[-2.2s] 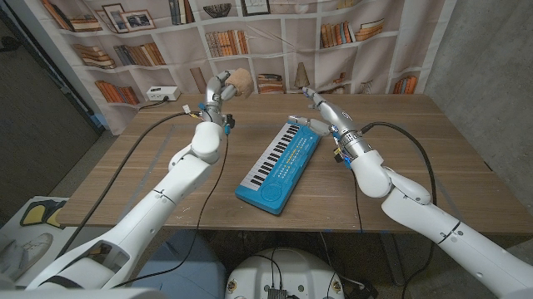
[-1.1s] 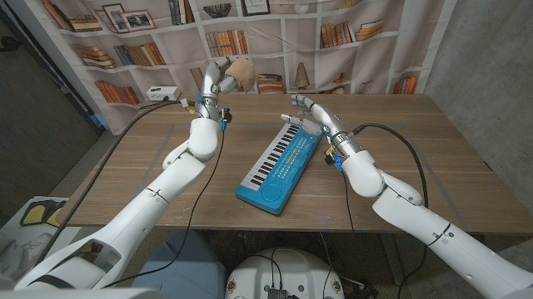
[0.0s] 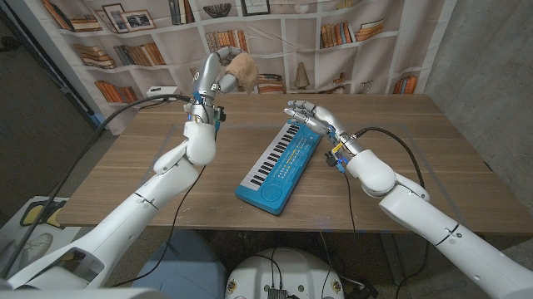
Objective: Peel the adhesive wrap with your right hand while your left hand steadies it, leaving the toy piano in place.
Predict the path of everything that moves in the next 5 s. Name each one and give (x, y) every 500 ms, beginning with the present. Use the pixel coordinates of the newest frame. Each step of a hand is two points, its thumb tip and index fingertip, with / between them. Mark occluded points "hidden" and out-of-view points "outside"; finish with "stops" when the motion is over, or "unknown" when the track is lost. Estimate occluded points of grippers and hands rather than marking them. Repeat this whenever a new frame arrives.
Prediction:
tan adhesive wrap roll: (242, 71) (247, 77) (250, 79) (254, 81) (255, 84) (256, 85) (257, 87) (257, 89) stops
left robot hand: (236, 77)/(240, 51) (242, 83)/(247, 58) (245, 84)/(251, 61) (248, 86)/(255, 63) (249, 87)/(257, 65) (250, 90)/(258, 67) (251, 91)/(259, 69) (251, 93)/(260, 70) stops
right robot hand: (285, 110)/(288, 103) (284, 114)/(285, 108) (283, 117)/(281, 112) (282, 120)/(278, 117) (279, 122)/(273, 121) (277, 123)/(266, 123) (277, 123)/(262, 123) (276, 122)/(260, 122) (276, 121)/(259, 121) (277, 118)/(260, 120) (279, 117)/(261, 119)

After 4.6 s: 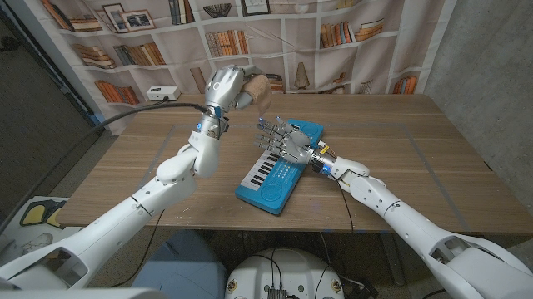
tan adhesive wrap roll: (257, 91) (257, 93) (258, 96) (259, 98) (260, 100) (262, 101) (263, 103) (263, 106) (263, 108) stops
left robot hand: (252, 95)/(261, 72) (252, 97)/(261, 75) (252, 100)/(262, 77) (254, 102)/(265, 80) (256, 104)/(266, 81) (257, 106)/(268, 83) (256, 107)/(267, 85) (255, 109)/(265, 86) (254, 110)/(264, 88) (254, 112)/(263, 89) (254, 114)/(264, 92)
right robot hand: (277, 118)/(260, 120) (280, 116)/(261, 119) (280, 115)/(261, 118) (278, 115)/(257, 118) (274, 116)/(254, 117) (271, 119)/(252, 117) (271, 119)/(254, 117) (275, 119)/(257, 119) (277, 118)/(260, 122) (280, 118)/(264, 124) (283, 117)/(268, 127)

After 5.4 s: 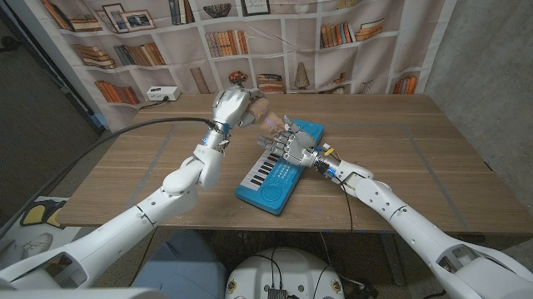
left robot hand: (254, 115)/(264, 95) (255, 120)/(263, 101) (256, 122)/(262, 102) (256, 122)/(260, 103) (257, 123)/(262, 103) (259, 124)/(263, 104) stops
right robot hand: (286, 117)/(271, 130) (286, 121)/(275, 136) (285, 123)/(276, 137) (285, 124)/(278, 138) (286, 123)/(279, 139) (286, 122)/(279, 138) (286, 121)/(279, 137) (286, 122)/(278, 137) (284, 123)/(277, 138) stops

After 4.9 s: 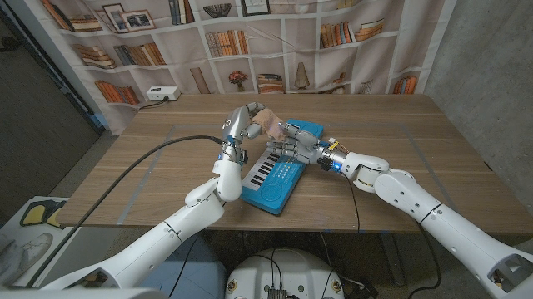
right robot hand: (280, 125)/(275, 139) (278, 127)/(273, 139) (275, 128)/(272, 140) (272, 131)/(270, 140) (269, 130)/(269, 138) (267, 126)/(267, 136) (266, 124)/(266, 135) (269, 123)/(269, 132) (273, 121)/(274, 129) stops

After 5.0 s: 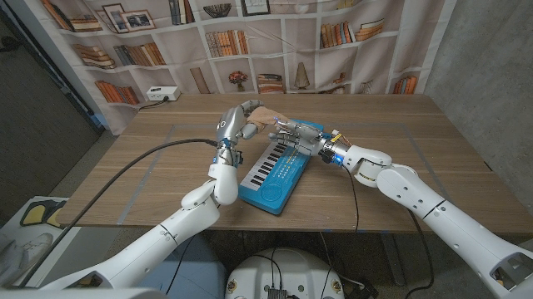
tan adhesive wrap roll: (266, 118) (266, 118) (266, 117) (267, 116) (267, 113) (266, 112) (266, 111) (266, 109) (265, 109) (263, 108) (260, 107)
left robot hand: (257, 125)/(261, 103) (257, 123)/(260, 99) (258, 122)/(258, 95) (259, 121)/(257, 93) (258, 119)/(255, 92) (257, 118)/(255, 91) (256, 118)/(253, 91) (254, 117)/(251, 90) (251, 116)/(247, 89) (246, 115)/(240, 88) (242, 113)/(236, 87)
right robot hand: (276, 120)/(277, 126) (276, 118)/(277, 125) (277, 117)/(278, 124) (277, 117)/(278, 124) (279, 116)/(279, 123) (280, 116)/(280, 123) (282, 116)/(283, 123) (286, 115)/(287, 121) (292, 114)/(293, 120) (296, 112)/(297, 118) (299, 112)/(300, 118)

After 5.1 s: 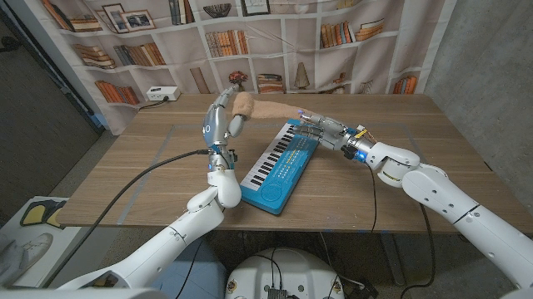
left robot hand: (242, 113)/(235, 86) (237, 112)/(232, 85) (234, 112)/(228, 84) (230, 112)/(223, 84) (226, 112)/(217, 83) (222, 112)/(211, 82) (219, 112)/(208, 81) (219, 112)/(206, 81) (218, 112)/(203, 81) (215, 112)/(198, 80) (213, 112)/(193, 79)
right robot hand: (300, 112)/(301, 118) (304, 112)/(305, 118) (308, 113)/(309, 118) (312, 114)/(312, 118) (315, 115)/(316, 118) (317, 113)/(317, 116) (319, 111)/(320, 114) (322, 109)/(322, 112) (323, 108)/(324, 111) stops

